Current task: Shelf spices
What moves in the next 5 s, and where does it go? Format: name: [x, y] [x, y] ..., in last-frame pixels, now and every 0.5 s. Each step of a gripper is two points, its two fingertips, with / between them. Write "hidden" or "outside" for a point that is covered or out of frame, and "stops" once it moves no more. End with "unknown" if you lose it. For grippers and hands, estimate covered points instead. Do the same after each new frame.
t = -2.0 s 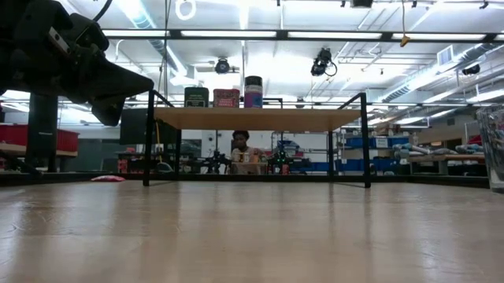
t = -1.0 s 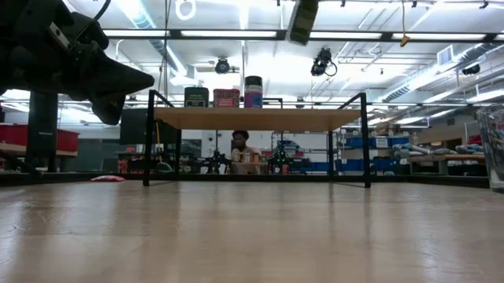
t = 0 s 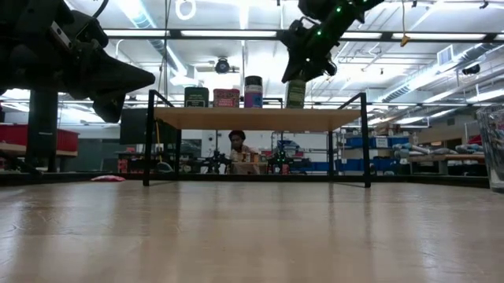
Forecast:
robot's right gripper: [284, 82]/[293, 86] [277, 80]/[287, 85] [288, 88]/[298, 92] [290, 90]/[300, 93] [286, 88]/[297, 92] [283, 87]/[294, 91] [284, 91]/[294, 95] [278, 88]/[289, 93] [271, 81]/[284, 88] [261, 65]/[273, 68] [265, 6]/[267, 6]

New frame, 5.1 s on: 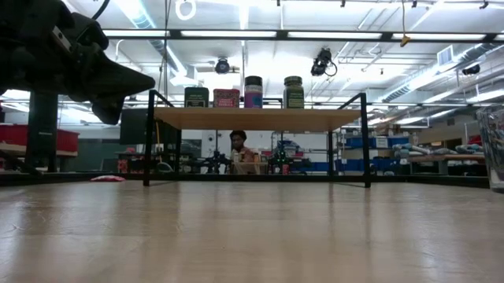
robot's left gripper: [152, 81]/[152, 81] [155, 85]/[155, 85] [153, 118]/[153, 118] [157, 125]/[157, 125] [166, 81]/[166, 81] [198, 49]/[198, 49] [219, 31]/[219, 31] [159, 16]/[159, 16] [141, 42]/[141, 41] [144, 65]/[144, 65] [144, 69]/[144, 69]
robot's right gripper: outside outside outside outside outside outside outside outside [434, 1]/[434, 1] [417, 18]/[416, 18] [412, 23]/[412, 23]

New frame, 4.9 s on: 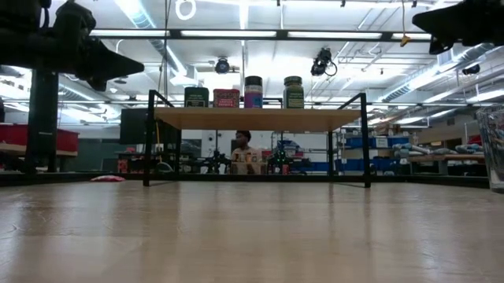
robot's left gripper: [144, 68]/[144, 68] [143, 71]/[143, 71] [144, 82]/[144, 82] [144, 88]/[144, 88] stops
robot's right gripper: [412, 22]/[412, 22] [407, 45]/[407, 45] [406, 64]/[406, 64] [410, 78]/[410, 78] [411, 80]/[411, 80] [401, 83]/[401, 83] [418, 72]/[418, 73] [418, 72]/[417, 72] [416, 60]/[415, 60] stops

